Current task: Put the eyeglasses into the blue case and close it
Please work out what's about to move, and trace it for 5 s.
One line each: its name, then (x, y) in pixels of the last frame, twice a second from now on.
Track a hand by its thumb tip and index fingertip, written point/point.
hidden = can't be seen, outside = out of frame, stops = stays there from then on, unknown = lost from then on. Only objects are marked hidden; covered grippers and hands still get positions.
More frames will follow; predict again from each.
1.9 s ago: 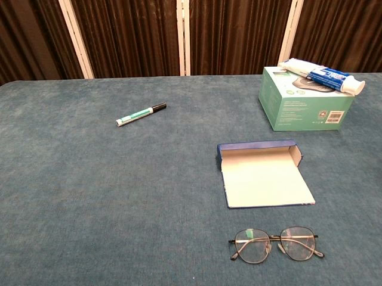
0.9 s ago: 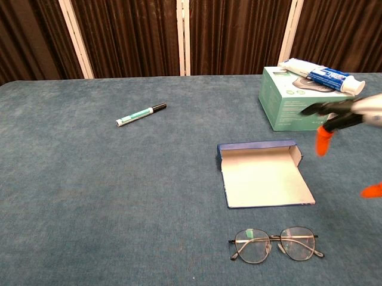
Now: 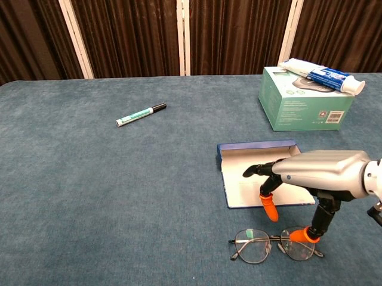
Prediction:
wire-framed eyeglasses: (276, 245) (276, 245) (274, 243) (269, 217) (262, 178) (256, 159) (256, 161) (257, 164) (257, 164) (258, 163) (261, 159)
robot hand with orange fingertips: (291, 237)/(275, 220) (284, 246)/(272, 230) (278, 243)/(274, 234) (269, 215)/(269, 211) (258, 176)/(260, 173) (252, 156)/(254, 153) (258, 162)/(247, 140) (263, 168)/(239, 125) (257, 170)/(233, 129) (259, 163)/(239, 125) (262, 155)/(245, 117)

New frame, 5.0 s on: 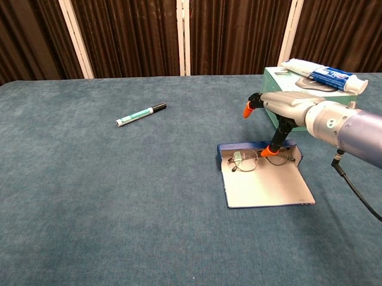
wire-framed eyeglasses: (261, 159) (261, 159) (261, 159) (261, 159) (261, 158) (254, 153) (252, 150) (254, 165) (266, 188) hidden hidden
blue glasses case: (263, 174) (263, 174) (263, 174) (263, 174) (263, 173) (257, 161) (253, 155) (256, 167) (269, 190) (259, 189) (252, 188)
robot hand with orange fingertips: (262, 155)/(245, 117) (274, 179)/(243, 134) (288, 198)/(254, 160) (282, 205)/(250, 171) (279, 207)/(251, 178) (273, 188)/(255, 178) (266, 174)/(251, 164) (275, 170)/(267, 164) (289, 186)/(279, 181) (269, 177)/(258, 172) (258, 172)/(249, 167)

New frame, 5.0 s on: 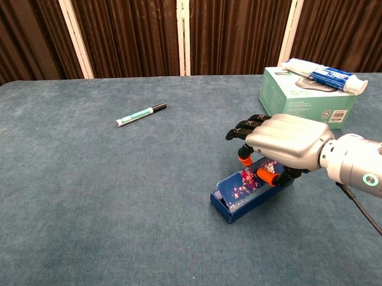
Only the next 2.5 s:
robot hand with orange fingertips: (258, 172)/(249, 167) (272, 192)/(233, 156) (276, 204)/(228, 160) (272, 203)/(233, 173) (295, 182)/(248, 132) (327, 154)/(275, 79)

